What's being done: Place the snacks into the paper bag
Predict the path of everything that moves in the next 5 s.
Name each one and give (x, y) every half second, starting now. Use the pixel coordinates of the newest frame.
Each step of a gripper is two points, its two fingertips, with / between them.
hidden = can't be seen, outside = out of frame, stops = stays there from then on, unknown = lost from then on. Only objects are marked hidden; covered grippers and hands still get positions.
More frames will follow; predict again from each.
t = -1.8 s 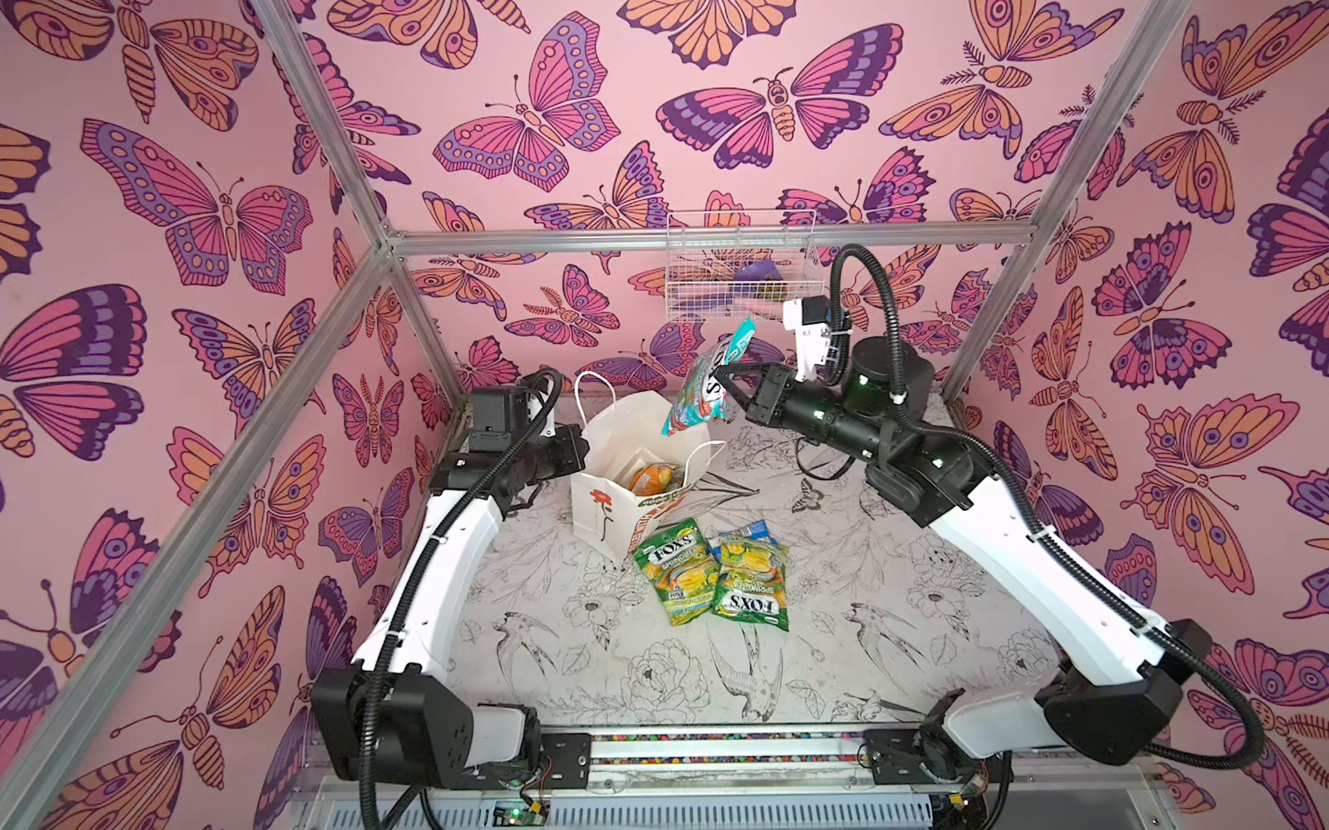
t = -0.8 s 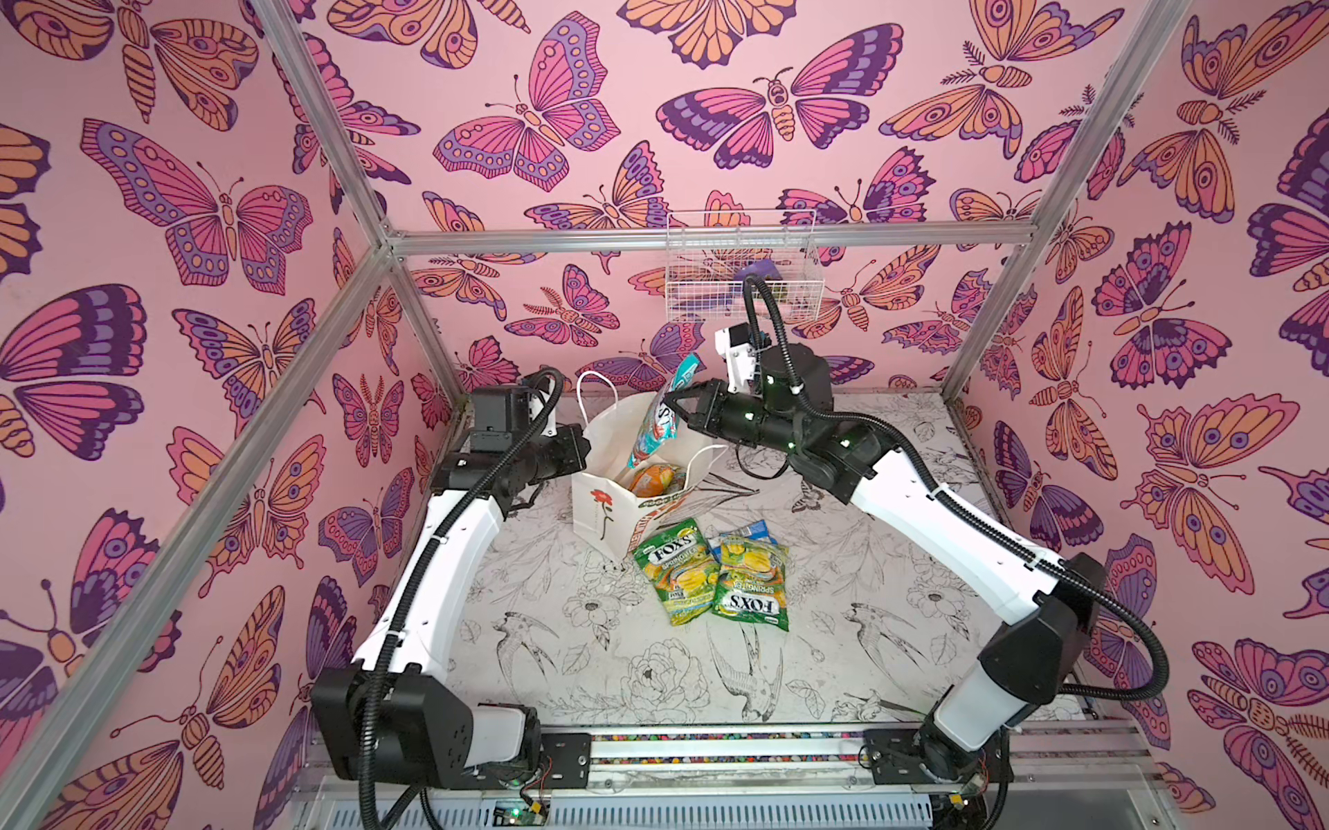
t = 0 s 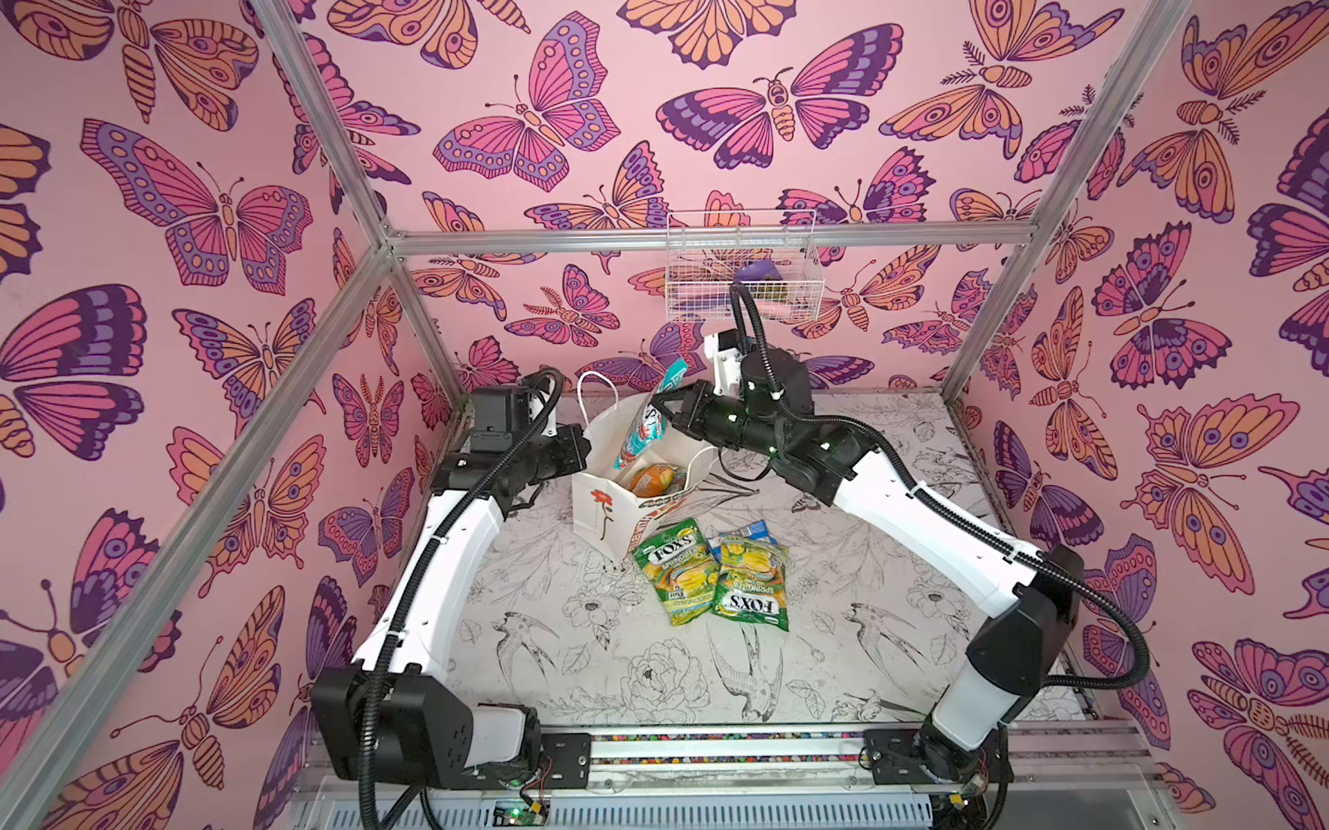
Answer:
teal candy pouch: (650, 419) (648, 432) (646, 432) (641, 457) (658, 476) stops
right gripper: (652, 398)/(652, 405) (646, 411)/(646, 417) (643, 411)/(643, 417) (632, 402)/(637, 414) (632, 397)/(639, 411) (651, 395)/(659, 411) (699, 405)/(708, 425) (728, 433)/(738, 455) (758, 481)/(768, 504) (760, 525)/(774, 546) (745, 558)/(765, 575)

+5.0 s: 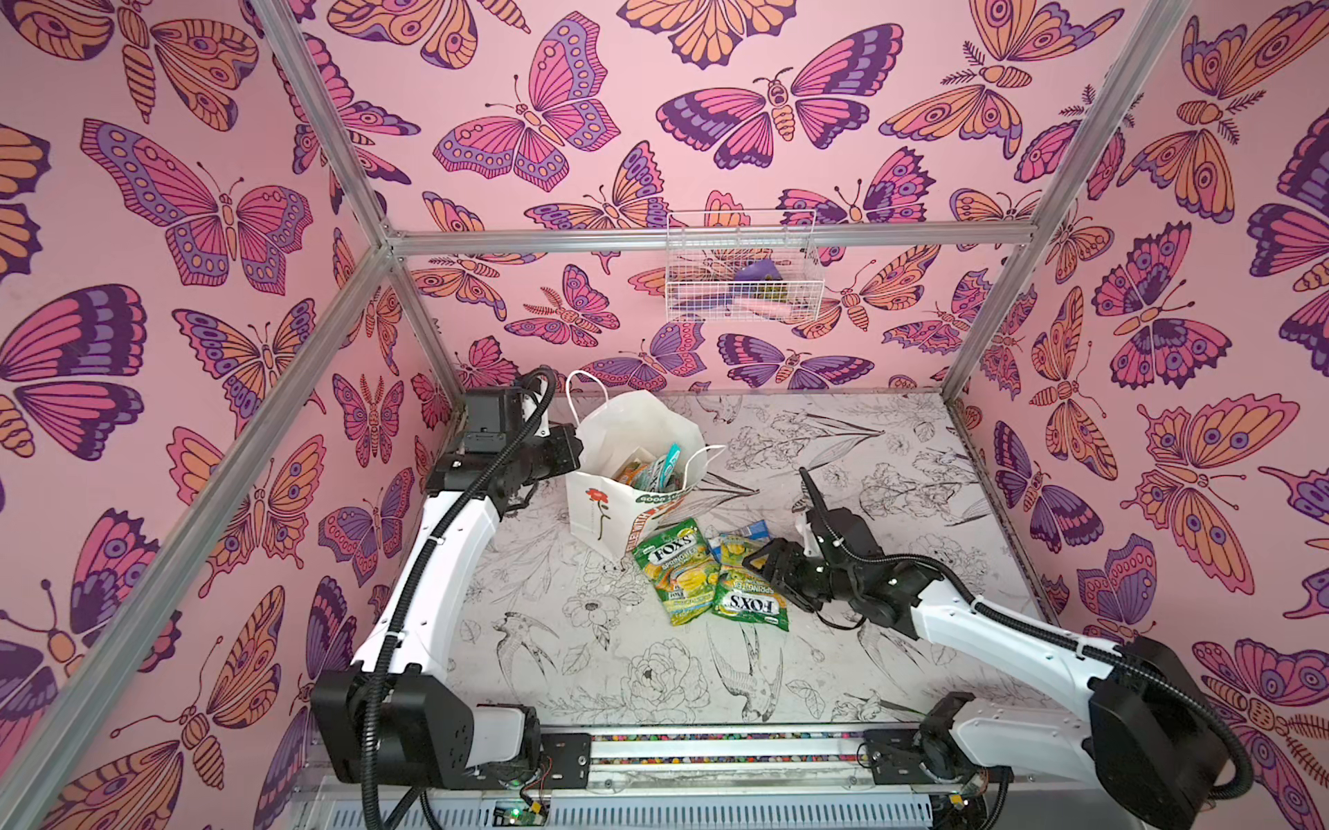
green and yellow Fox's candy pouch: (752, 583) (752, 583) (750, 581) (750, 581) (752, 581) (764, 581) (763, 576) (764, 568) (772, 559) (770, 541) (765, 517)
small blue snack packet: (741, 542) (741, 542) (741, 542) (741, 542) (741, 542) (741, 543) (738, 540) (739, 541) (751, 557) (761, 564) (764, 564)
right gripper: (743, 560)/(764, 577) (721, 581)/(745, 600) (711, 598)/(734, 621) (728, 596)/(749, 625) (748, 597)/(759, 620) (778, 599)/(783, 609) (781, 600)/(785, 606) (786, 582)/(789, 588) (785, 562)/(788, 569) (775, 538)/(777, 544) (766, 512)/(768, 518)

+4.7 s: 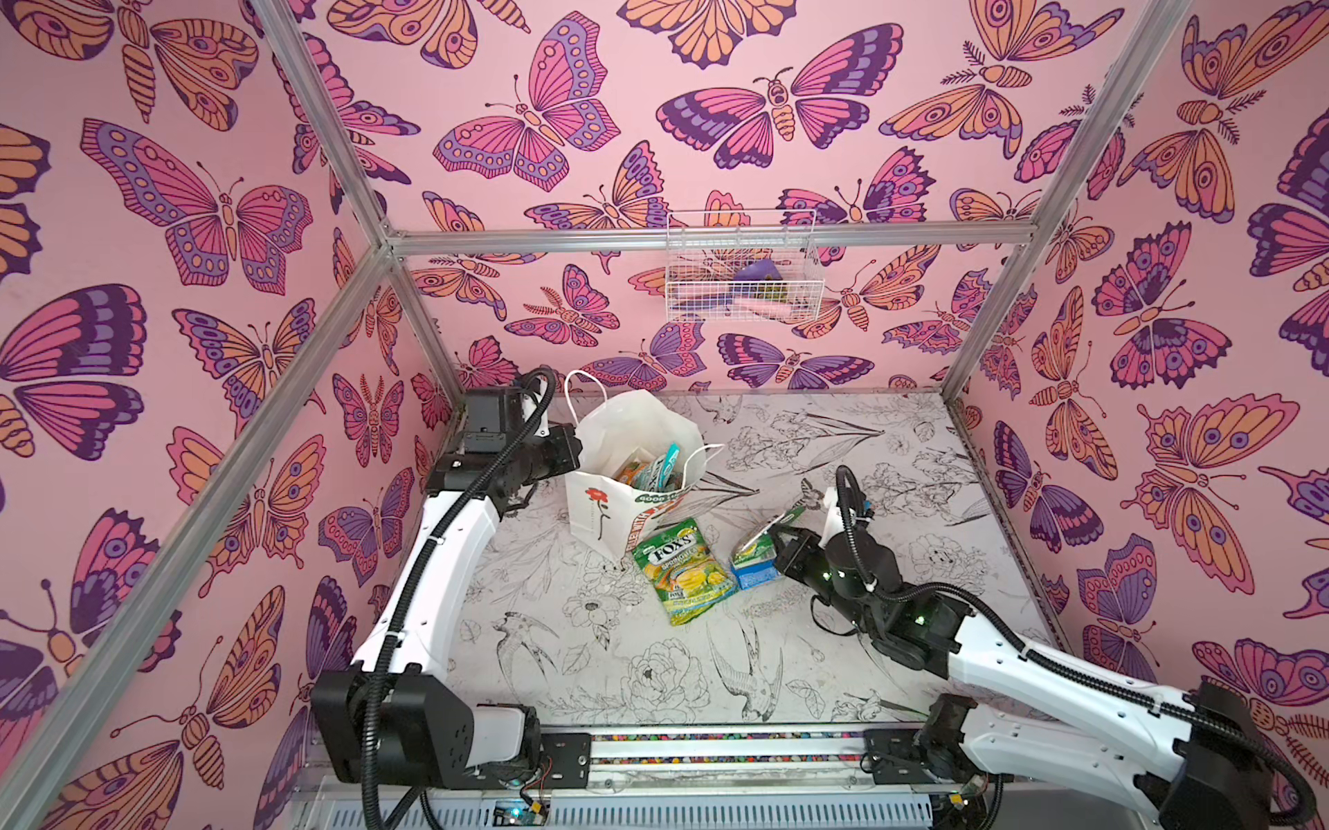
green and yellow Fox's candy pouch: (768, 533) (764, 510) (759, 486) (755, 463) (749, 446) (731, 425) (708, 424) (692, 423) (673, 415) (658, 406) (658, 416)
right gripper: (770, 529)/(773, 535) (764, 503)/(766, 509) (759, 477)/(759, 483) (754, 450)/(754, 456) (752, 419)/(752, 425) (733, 403)/(733, 409) (712, 394)/(712, 400) (692, 388)/(692, 394) (673, 383)/(673, 389) (658, 380)/(658, 386) (655, 383)/(655, 389)

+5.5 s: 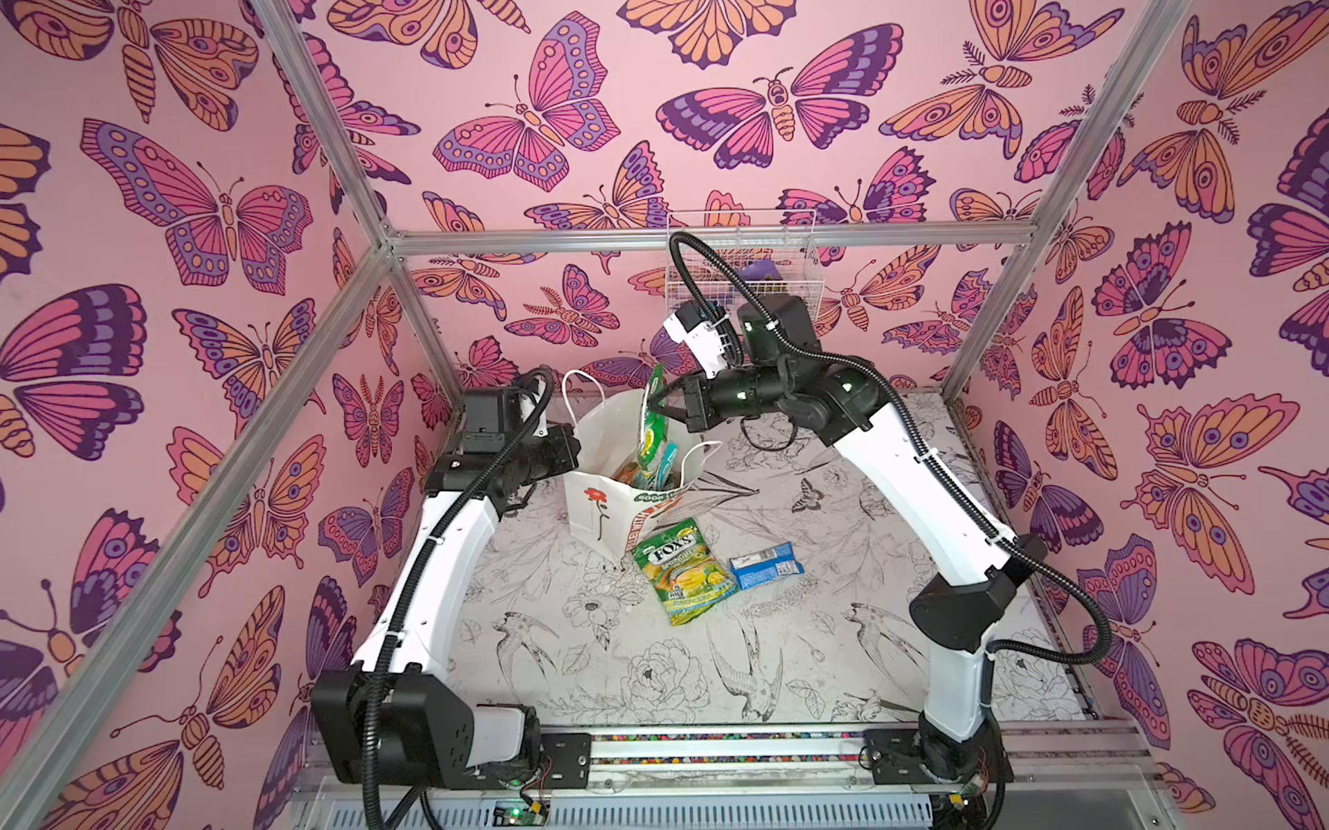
green and yellow Fox's candy pouch: (654, 430) (648, 440) (646, 443) (642, 446) (638, 447) (630, 455) (619, 471) stops
right gripper: (650, 400)/(650, 407) (642, 413)/(642, 419) (640, 418)/(640, 424) (636, 422)/(636, 429) (632, 426)/(632, 432) (626, 426)/(627, 433) (621, 424)/(623, 433) (641, 433)/(644, 443) (665, 444)/(670, 454) (680, 454)/(684, 464) (695, 466)/(700, 477)

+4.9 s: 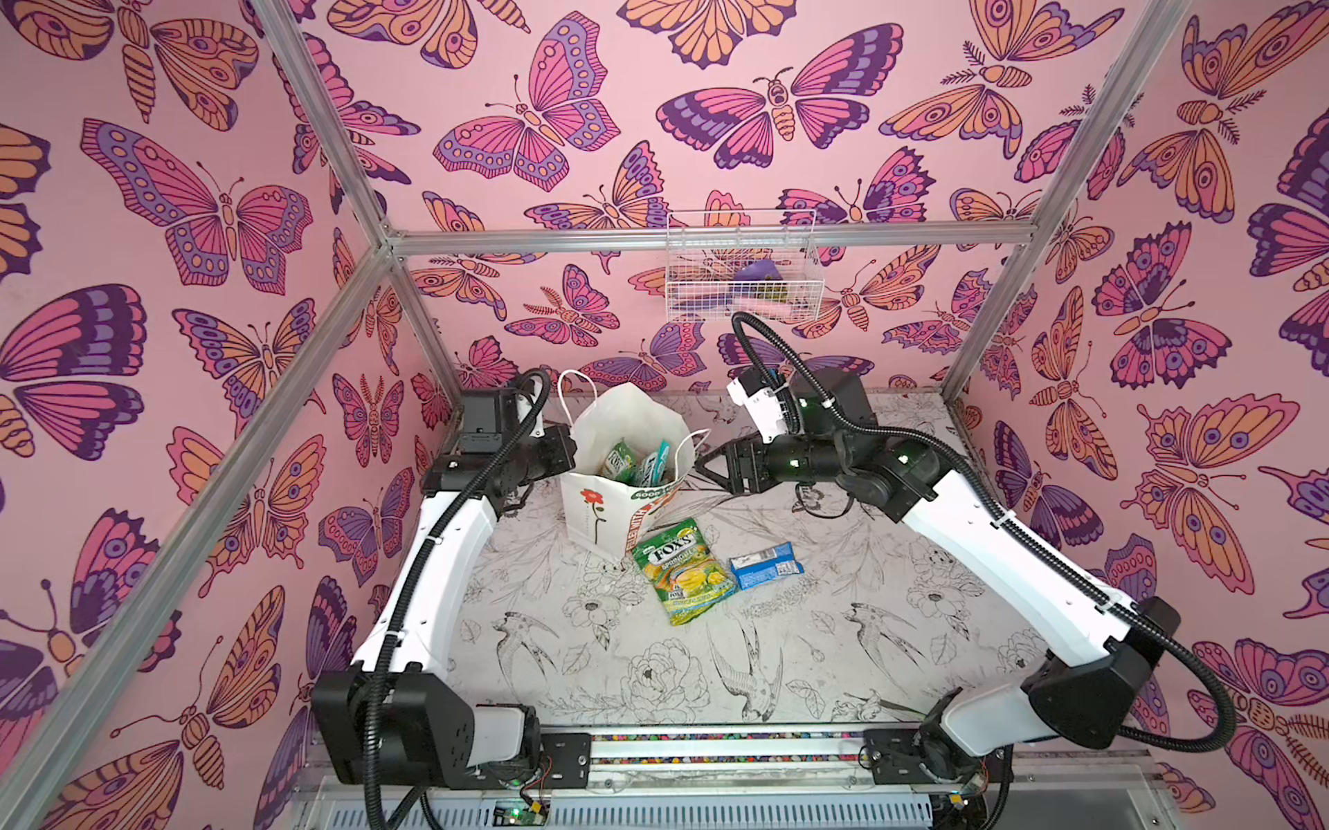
right gripper: (694, 461)/(698, 471) (702, 490)/(707, 500) (711, 518)/(715, 529) (719, 546)/(725, 557) (721, 565)/(733, 577) (717, 578)/(738, 593) (709, 579)/(730, 598) (699, 570)/(717, 588) (691, 562)/(704, 577) (689, 566)/(695, 574) (689, 559)/(693, 565)

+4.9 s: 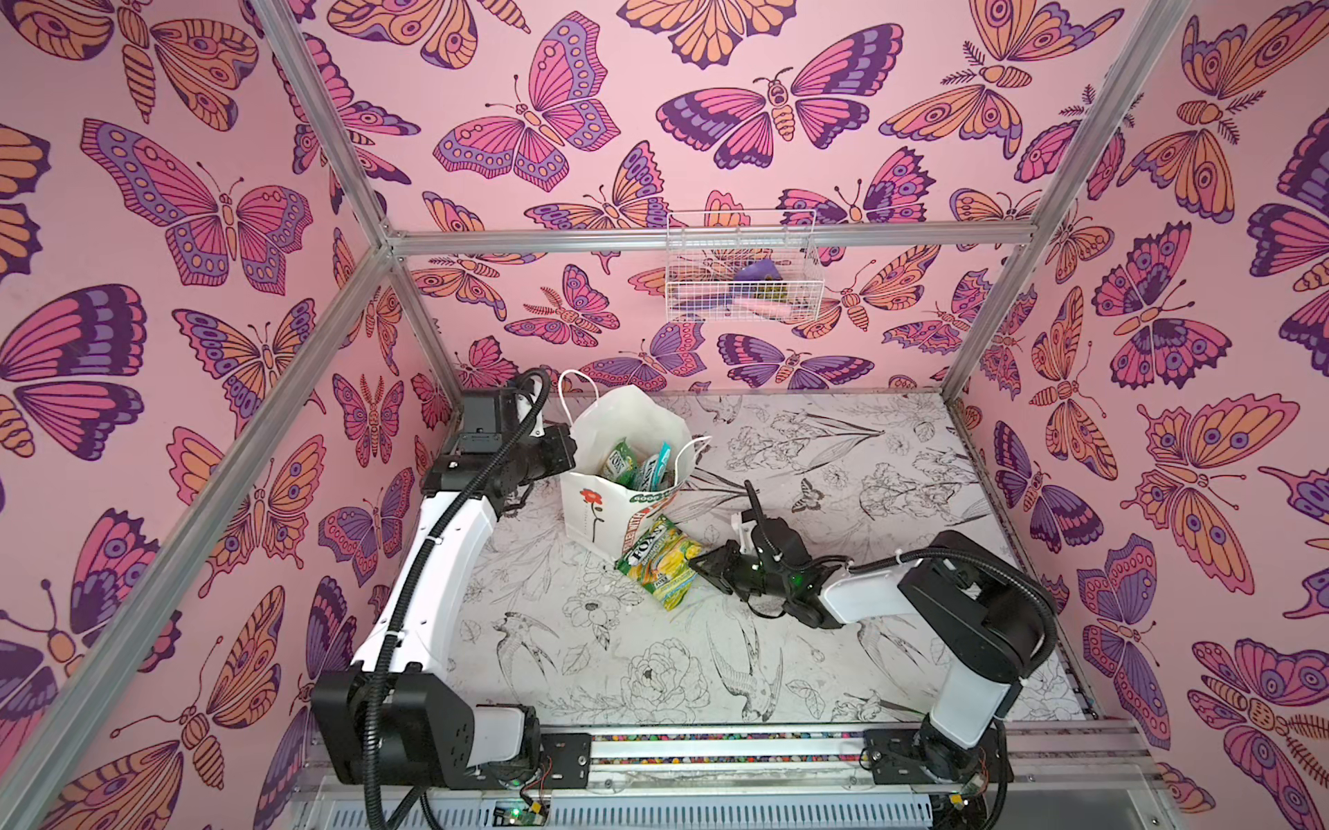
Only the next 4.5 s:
green and yellow Fox's candy pouch: (664, 560) (679, 555) (698, 548) (709, 542) (721, 536) (733, 513) (745, 486) (756, 460) (758, 431) (743, 418)
right gripper: (687, 560)/(691, 566) (698, 551)/(701, 557) (710, 546)/(712, 552) (720, 542)/(722, 548) (730, 538)/(732, 544) (741, 517)/(743, 523) (753, 494)/(755, 500) (765, 470)/(767, 476) (768, 443)/(770, 449) (754, 430)/(757, 436)

